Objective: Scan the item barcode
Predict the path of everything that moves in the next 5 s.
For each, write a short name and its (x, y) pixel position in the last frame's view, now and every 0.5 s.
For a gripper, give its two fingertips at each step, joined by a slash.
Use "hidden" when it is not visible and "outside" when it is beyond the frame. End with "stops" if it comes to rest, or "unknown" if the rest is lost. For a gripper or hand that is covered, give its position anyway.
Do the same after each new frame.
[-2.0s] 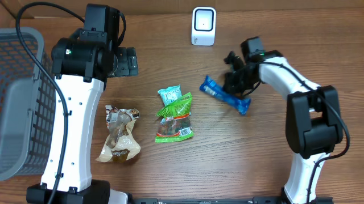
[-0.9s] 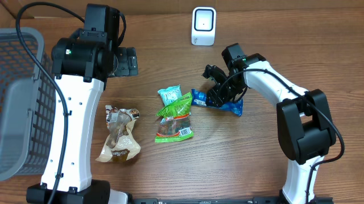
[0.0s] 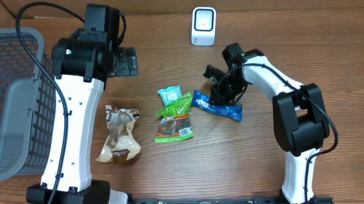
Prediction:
blue snack bar: (217, 106) (231, 68) (233, 23) (223, 13) (214, 21) (214, 21) (217, 16) (222, 12) (220, 12) stops
robot's right gripper: (212, 103)/(213, 103) (226, 63)/(226, 63) (228, 15)/(228, 15) (216, 17)/(216, 17) (209, 23)/(209, 23) (212, 20)/(212, 20) (212, 17)/(212, 17) (218, 12)/(218, 12) (215, 12)/(215, 12) (215, 12)/(215, 12) (212, 11)/(212, 11)

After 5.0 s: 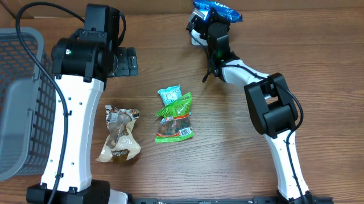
blue snack bar: (218, 11) (228, 19) (250, 29) (295, 82) (305, 98) (298, 110) stops
green candy bag: (175, 119) (175, 119) (175, 119) (175, 119) (175, 119) (175, 119) (175, 120) (175, 120) (173, 126) (172, 133) (189, 122)
robot's right gripper: (212, 11)/(212, 11) (212, 13)/(212, 13) (257, 44)/(257, 44) (300, 75)/(300, 75) (293, 90)/(311, 101) (254, 78)/(271, 87) (200, 97)/(217, 96) (183, 106)/(195, 107) (174, 113)/(185, 115) (177, 118)/(177, 118) (205, 99)/(205, 99)

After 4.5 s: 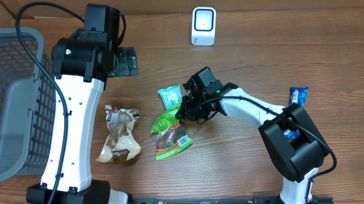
green candy bag: (172, 133) (189, 122) (205, 111) (209, 109) (209, 109) (208, 116) (226, 108) (237, 106) (232, 108) (224, 108) (216, 83)
robot's right gripper: (177, 118)/(177, 118) (205, 99)/(205, 99) (217, 101)/(232, 106) (214, 78)/(237, 69) (211, 100)/(227, 90) (219, 106)/(219, 106) (246, 99)/(247, 99) (232, 92)/(250, 96) (232, 108)/(236, 108) (228, 109)/(228, 109) (222, 76)/(222, 76)

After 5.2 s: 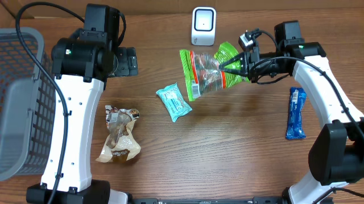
green candy bag: (212, 71) (211, 63) (216, 62) (209, 18) (206, 7) (202, 7) (197, 8) (200, 7) (201, 7) (201, 28) (219, 57)
robot's right gripper: (220, 69)/(220, 69) (220, 62)/(220, 62) (220, 61)/(220, 61) (216, 32)/(216, 32) (214, 9)/(214, 9) (208, 8)/(208, 8) (205, 14)/(205, 13) (208, 11)/(208, 11) (209, 10)/(209, 10) (186, 37)/(186, 37) (243, 61)/(243, 61)

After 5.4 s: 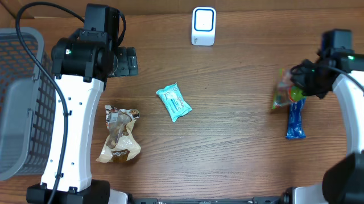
green candy bag: (289, 90) (288, 99) (291, 94) stops
teal packet: (174, 102) (174, 102) (174, 102) (174, 102) (174, 102) (174, 102) (174, 101) (189, 100) (216, 101) (215, 101) (211, 104)
robot's right gripper: (298, 86)/(298, 86) (289, 88)/(303, 99) (308, 34)/(329, 51) (214, 61)/(235, 64) (176, 91)/(195, 88) (179, 103)/(188, 103) (179, 108)/(182, 109) (194, 102)/(194, 102) (224, 100)/(224, 100) (212, 109)/(212, 109) (214, 91)/(237, 87)

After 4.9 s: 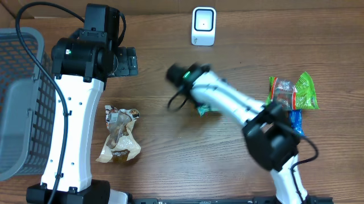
teal packet: (212, 104) (210, 104) (209, 105) (215, 98) (221, 86) (217, 88) (210, 95) (210, 95) (210, 95) (209, 96) (209, 99)
robot's right gripper: (210, 97)/(232, 91) (224, 87)/(241, 91) (217, 103)/(218, 103) (228, 92)/(228, 91) (214, 95)/(214, 95) (215, 92)/(216, 91) (189, 122)/(204, 113) (202, 74)/(226, 73) (210, 78)/(231, 76) (209, 89)/(223, 82) (215, 97)/(221, 97)

